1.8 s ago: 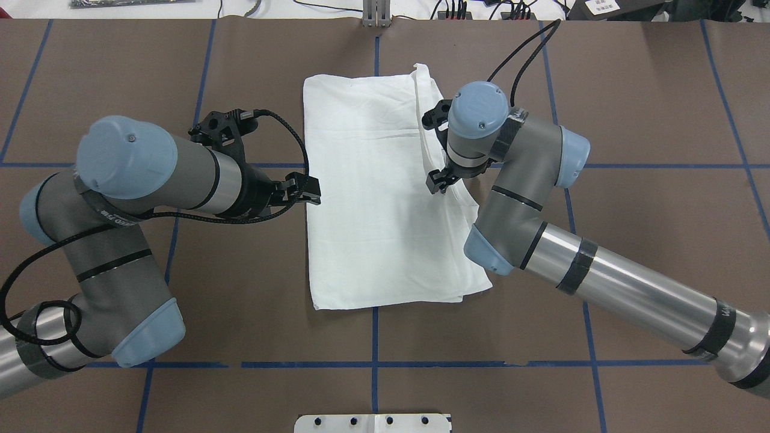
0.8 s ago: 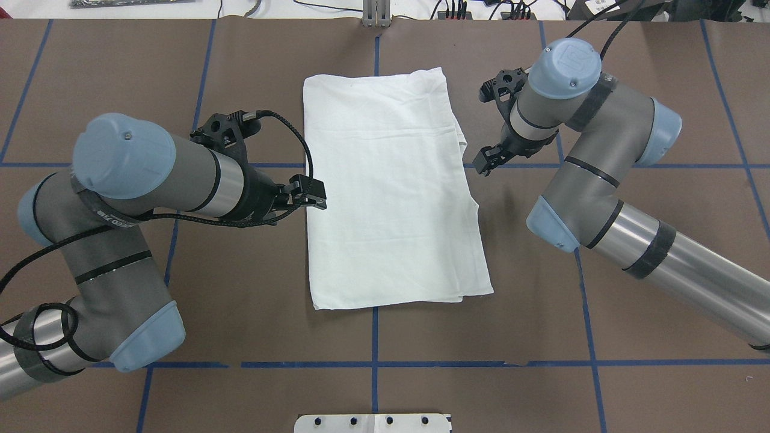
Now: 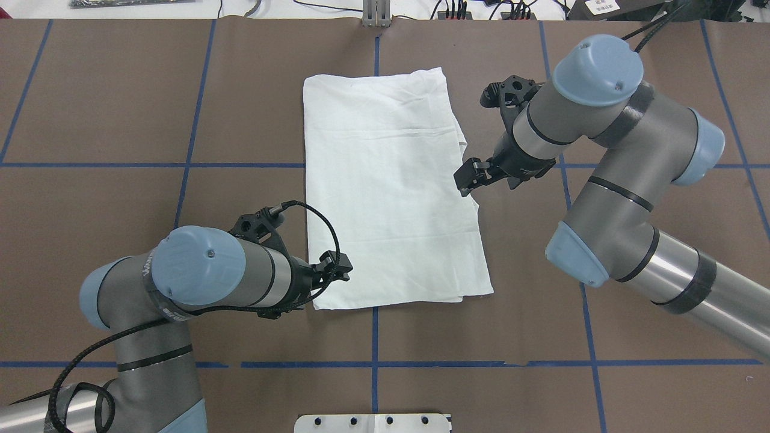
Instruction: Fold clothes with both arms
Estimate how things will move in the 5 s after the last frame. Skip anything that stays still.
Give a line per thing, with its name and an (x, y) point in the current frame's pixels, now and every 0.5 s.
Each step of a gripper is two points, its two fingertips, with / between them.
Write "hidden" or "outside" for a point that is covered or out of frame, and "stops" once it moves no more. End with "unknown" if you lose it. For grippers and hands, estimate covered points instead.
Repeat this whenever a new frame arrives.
robot's left gripper: (302, 303)/(344, 277) (295, 311)/(334, 286) (307, 308)/(338, 287) (312, 305)/(337, 289) (315, 304)/(335, 291) (317, 303)/(332, 293) (324, 299)/(328, 296) (327, 287)/(329, 286) (324, 276)/(326, 275) stops
robot's right gripper: (462, 194)/(506, 187) (451, 203)/(496, 199) (449, 207)/(494, 203) (448, 207)/(494, 203) (448, 206)/(494, 202) (446, 205)/(492, 201) (446, 204)/(492, 200) (444, 209)/(491, 211) (429, 239)/(473, 253) (432, 261)/(475, 283) (434, 288)/(476, 309)

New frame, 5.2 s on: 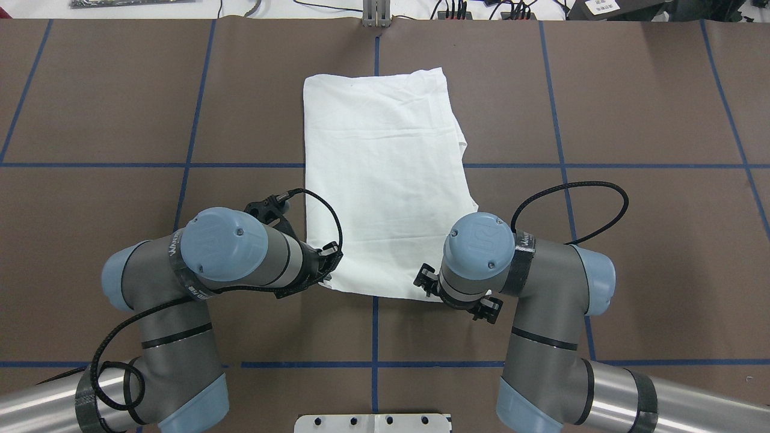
white garment: (389, 189) (389, 189) (389, 189) (389, 189) (389, 189) (388, 189) (387, 189) (386, 193) (385, 197) (383, 216) (380, 263)
robot's left gripper: (325, 276)/(327, 275) (325, 275)/(326, 274) (326, 275)/(327, 274) (326, 275)/(327, 274) (326, 275)/(327, 274) (326, 275)/(327, 274) (325, 275)/(326, 275) (325, 276)/(326, 275) (322, 282)/(323, 281) (315, 323)/(316, 322) (303, 370)/(305, 369)
robot's right gripper: (432, 292)/(475, 313) (432, 288)/(475, 309) (434, 289)/(476, 310) (435, 291)/(477, 311) (435, 289)/(476, 309) (433, 288)/(471, 307) (438, 292)/(455, 300) (442, 289)/(444, 290) (435, 290)/(437, 292) (421, 321)/(424, 322) (427, 352)/(430, 354)

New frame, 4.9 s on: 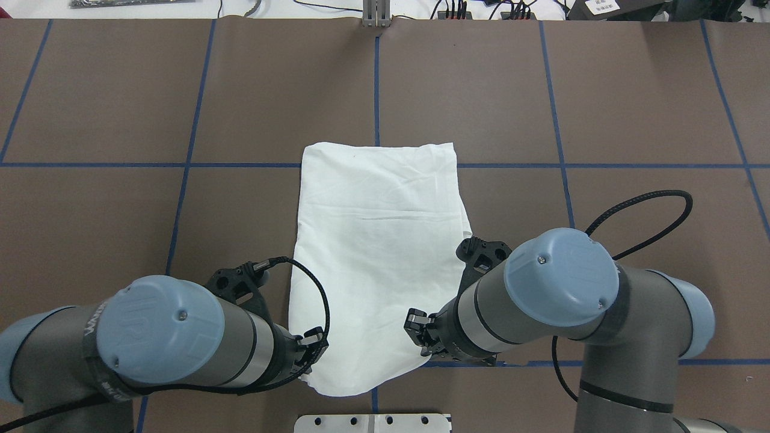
white garment: (380, 265) (379, 253) (378, 241) (379, 231) (378, 224) stops
robot's left gripper: (306, 365)/(308, 364) (303, 369)/(305, 368) (297, 291)/(299, 290) (312, 227)/(314, 226) (312, 186)/(314, 185) (313, 181)/(314, 180) (313, 179)/(314, 178) (312, 177)/(313, 176) (308, 178)/(320, 171) (275, 163)/(312, 141) (190, 129)/(234, 115)
robot's right gripper: (425, 350)/(428, 351) (427, 348)/(430, 349) (425, 282)/(428, 283) (429, 230)/(432, 231) (417, 205)/(419, 206) (413, 186)/(416, 187) (414, 180)/(416, 181) (418, 181)/(420, 182) (415, 174)/(428, 181) (402, 159)/(441, 178) (443, 132)/(490, 145)

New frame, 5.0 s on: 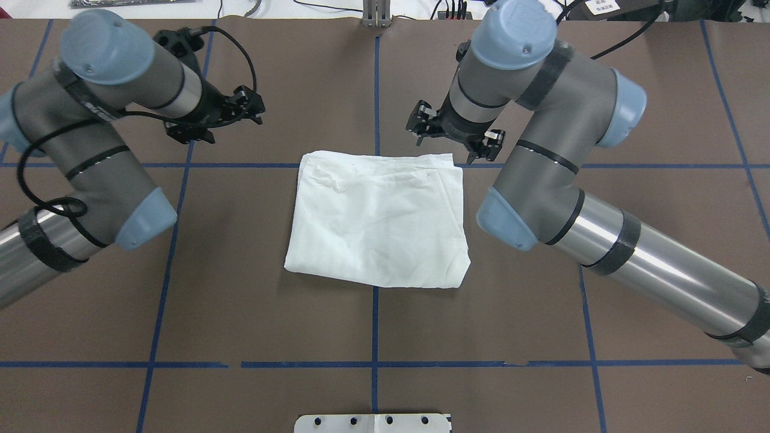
robot's left gripper: (180, 126)/(225, 113) (44, 97)/(94, 98) outside outside outside outside outside outside stops
robot's right gripper: (455, 127)/(502, 139) (590, 95)/(638, 92) (740, 123)/outside outside outside outside outside outside outside stops

